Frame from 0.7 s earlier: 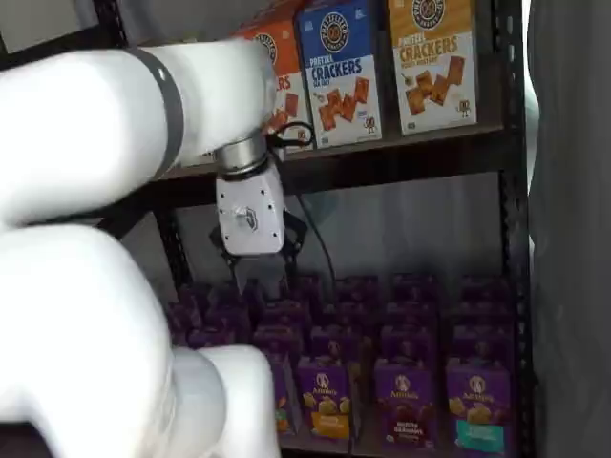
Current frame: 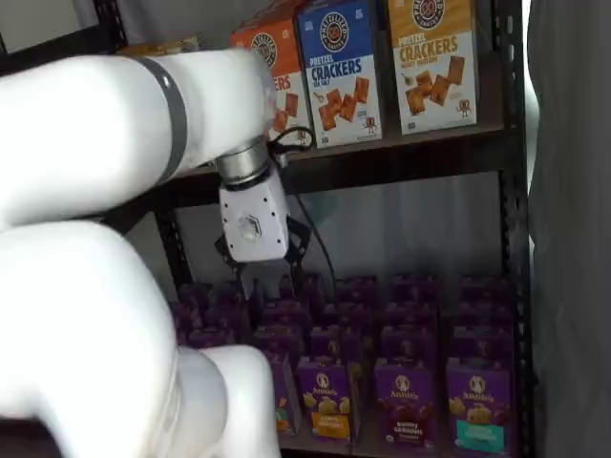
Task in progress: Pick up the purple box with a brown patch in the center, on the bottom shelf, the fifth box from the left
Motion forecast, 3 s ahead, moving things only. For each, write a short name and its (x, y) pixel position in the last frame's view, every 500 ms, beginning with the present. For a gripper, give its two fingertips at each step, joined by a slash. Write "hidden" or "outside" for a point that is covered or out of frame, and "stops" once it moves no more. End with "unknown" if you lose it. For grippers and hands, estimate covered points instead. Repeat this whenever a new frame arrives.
gripper: (252, 291)/(298, 288) (262, 309)/(307, 307) (281, 328)/(324, 326) (298, 350)/(339, 349) (316, 365)/(356, 365) (331, 370)/(370, 370) (345, 373)/(383, 372)

